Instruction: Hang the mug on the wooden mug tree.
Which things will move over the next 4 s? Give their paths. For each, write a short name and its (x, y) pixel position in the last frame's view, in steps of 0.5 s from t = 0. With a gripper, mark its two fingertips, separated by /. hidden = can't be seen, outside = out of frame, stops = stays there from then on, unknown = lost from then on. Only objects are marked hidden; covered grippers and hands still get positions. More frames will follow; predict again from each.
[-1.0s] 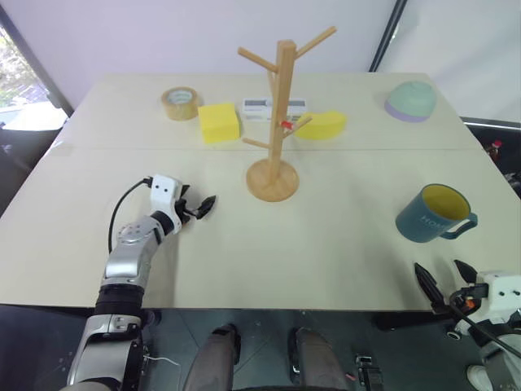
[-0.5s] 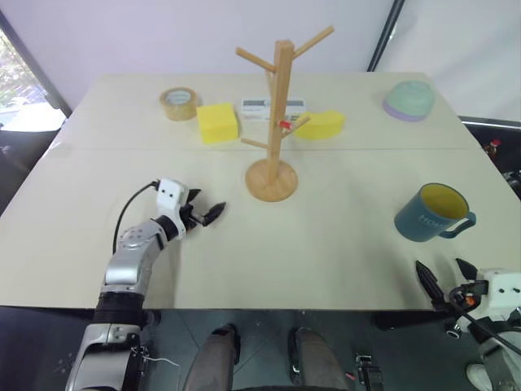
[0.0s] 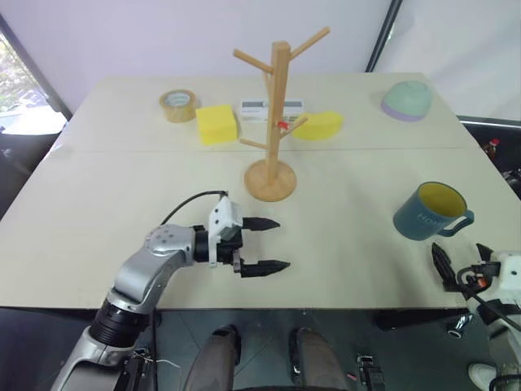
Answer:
teal mug with yellow interior: (433, 213) (427, 203) (426, 201) (418, 197) (418, 202) (362, 183) (306, 163) (271, 152) (270, 152)
left gripper: (281, 225)/(291, 264) (288, 225)/(296, 266) (285, 226)/(294, 267) (283, 222)/(293, 264) (277, 216)/(288, 256) (252, 194)/(266, 231) (227, 172)/(244, 206) (206, 160)/(227, 189) (175, 165)/(204, 178)
right gripper: (432, 242)/(476, 244) (434, 224)/(477, 228) (437, 219)/(479, 222) (431, 209)/(465, 206) (437, 209)/(449, 205) (378, 178)/(388, 174) (319, 148)/(327, 143) (291, 139)/(304, 127) (331, 159)/(353, 145)

